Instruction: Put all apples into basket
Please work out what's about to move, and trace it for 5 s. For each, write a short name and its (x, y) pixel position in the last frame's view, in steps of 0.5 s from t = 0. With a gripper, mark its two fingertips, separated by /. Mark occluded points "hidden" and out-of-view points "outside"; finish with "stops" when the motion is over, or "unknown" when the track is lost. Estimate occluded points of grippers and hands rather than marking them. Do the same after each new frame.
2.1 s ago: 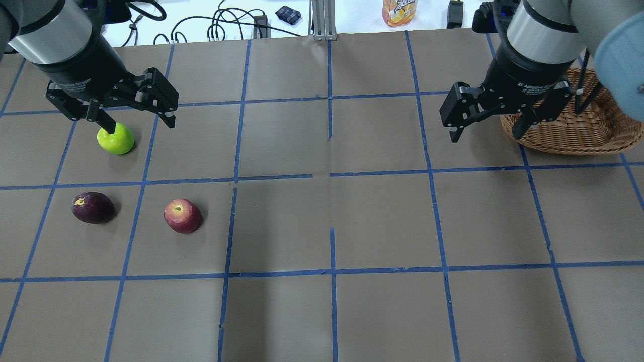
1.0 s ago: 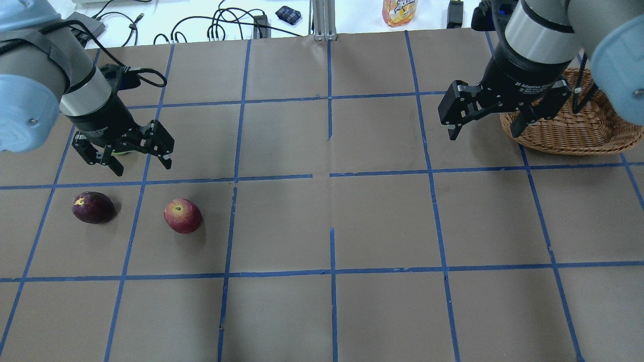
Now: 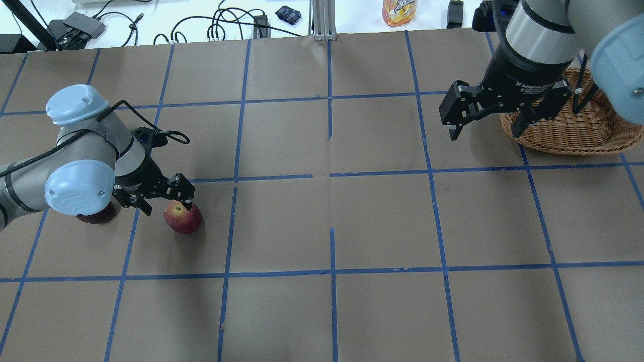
red apple: (183, 216) (186, 210) (193, 196) (265, 166) (314, 160) (326, 157) stops
robot's left gripper: (152, 212)/(189, 207) (164, 222)/(199, 218) (172, 207)/(201, 203) (253, 175)/(281, 163) (304, 168)/(331, 157) (314, 158)/(346, 146) (256, 126)/(291, 115) (143, 142)/(183, 139) (75, 190)/(113, 186) (70, 208)/(105, 206) (79, 209)/(111, 208)
robot's right gripper: (454, 136)/(511, 133) (453, 136)/(510, 134) (455, 138)/(512, 135) (460, 141)/(518, 136) (461, 140)/(518, 136) (455, 140)/(511, 136) (438, 126)/(487, 123) (402, 119)/(444, 121) (354, 132)/(393, 137) (327, 141)/(364, 145) (314, 144)/(349, 149)

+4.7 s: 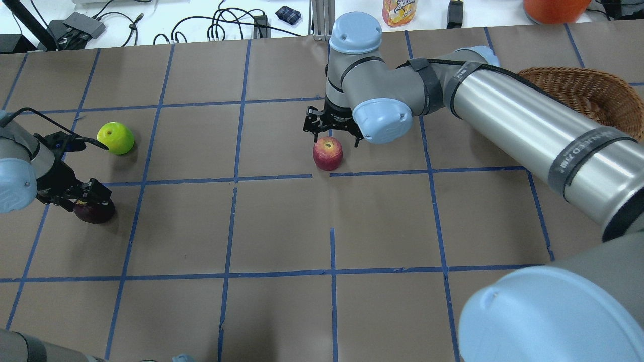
red apple: (328, 154) (328, 154) (330, 154) (342, 142) (430, 110) (546, 97) (600, 104) (611, 109) stops
dark purple apple: (94, 207) (94, 204) (128, 190) (192, 176) (261, 170) (307, 158) (309, 149) (299, 146) (290, 145) stops
robot's left gripper: (75, 209)/(109, 208) (79, 207)/(110, 207) (108, 188)/(136, 189) (178, 177)/(206, 174) (250, 176)/(278, 169) (294, 161)/(323, 152) (302, 157)/(331, 148) (265, 112)/(302, 97) (136, 93)/(173, 84) (66, 102)/(100, 106) (80, 119)/(110, 124)
robot's right gripper: (319, 140)/(355, 145) (315, 148)/(350, 152) (315, 151)/(348, 155) (324, 144)/(351, 148) (401, 102)/(431, 107) (534, 92)/(567, 92) (592, 102)/(624, 97) (599, 110)/(629, 104) (595, 111)/(630, 104) (580, 97)/(617, 88) (466, 87)/(499, 76)

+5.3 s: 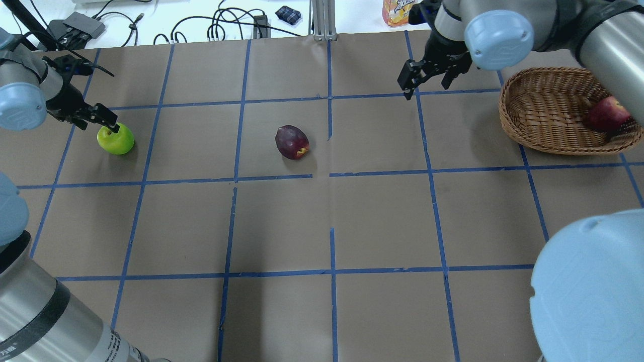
dark purple apple: (292, 142) (295, 138) (295, 139) (296, 139) (298, 139) (309, 128) (352, 93) (455, 68) (532, 71) (555, 81) (573, 92)
green apple: (116, 138) (116, 138) (116, 138) (116, 138) (116, 138) (114, 136) (125, 134) (212, 142) (297, 153) (313, 158) (324, 161)
robot's left gripper: (86, 127)/(116, 129) (97, 139)/(127, 139) (92, 136)/(122, 135) (91, 137)/(121, 136) (90, 137)/(121, 136) (98, 140)/(126, 140) (106, 136)/(131, 136) (198, 145)/(227, 140) (292, 158)/(322, 151) (308, 166)/(342, 160) (288, 131)/(325, 126)
robot's right gripper: (411, 96)/(445, 86) (337, 113)/(370, 103) (300, 129)/(332, 120) (282, 137)/(314, 131) (282, 144)/(313, 138) (287, 138)/(314, 133) (331, 94)/(361, 94) (441, 65)/(474, 69) (519, 70)/(554, 74) (549, 82)/(583, 82) (556, 92)/(589, 92)

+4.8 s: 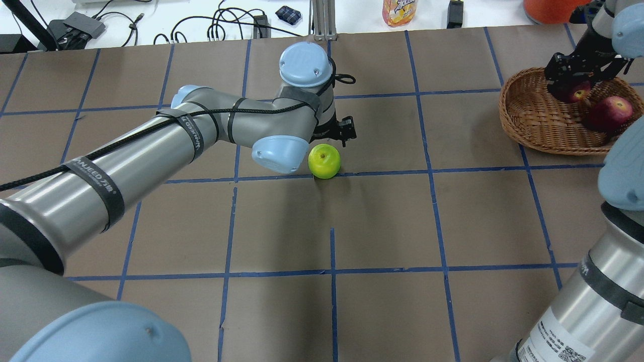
dark purple apple: (571, 88) (576, 98) (572, 104) (570, 109) (571, 108) (571, 108) hidden hidden hidden (571, 108) (571, 108)
robot's left gripper: (305, 149)/(340, 143) (238, 100)/(282, 95) (159, 101)/(210, 95) (131, 122)/(186, 116) (123, 117)/(177, 112) (112, 114)/(166, 110) stops
robot's right gripper: (553, 88)/(586, 89) (558, 99)/(591, 99) (555, 104)/(587, 105) (557, 97)/(595, 98) (523, 75)/(566, 76) (406, 87)/(446, 90) (342, 104)/(379, 110) (306, 132)/(341, 138) (306, 150)/(341, 155) (310, 162)/(344, 166) (311, 162)/(341, 167)

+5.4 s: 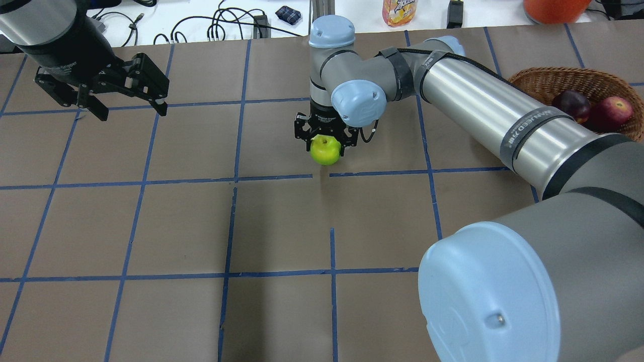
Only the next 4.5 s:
green apple: (325, 149) (380, 106) (477, 89) (541, 94) (543, 106) (537, 116) stops
robot's right gripper: (312, 150)/(342, 155) (359, 106)/(390, 113) (462, 88)/(496, 91) (526, 96)/(560, 95) (529, 109)/(562, 108) (525, 112)/(563, 111) (532, 94)/(574, 93) (508, 80)/(560, 80) (452, 120)/(508, 121) (460, 136)/(515, 139)

